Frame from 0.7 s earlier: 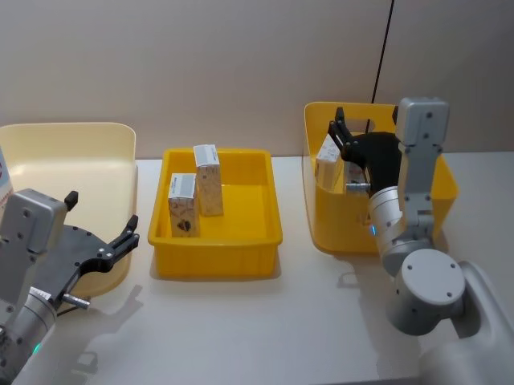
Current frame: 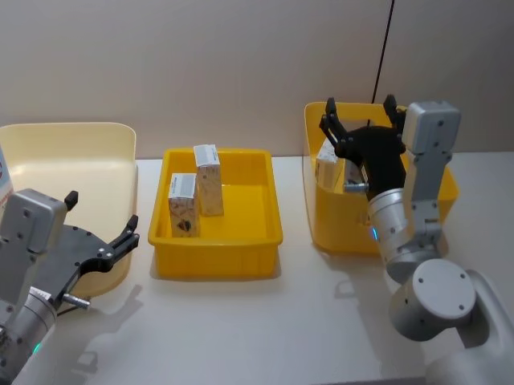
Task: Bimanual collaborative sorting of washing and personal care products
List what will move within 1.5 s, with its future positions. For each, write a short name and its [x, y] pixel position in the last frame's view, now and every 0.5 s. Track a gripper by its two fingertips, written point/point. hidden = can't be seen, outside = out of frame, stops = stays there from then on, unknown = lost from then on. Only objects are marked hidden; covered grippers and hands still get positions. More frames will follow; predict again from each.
right gripper: [331, 100]/[390, 97] [312, 150]/[368, 141] [296, 194]/[350, 180] [291, 212]/[344, 196]

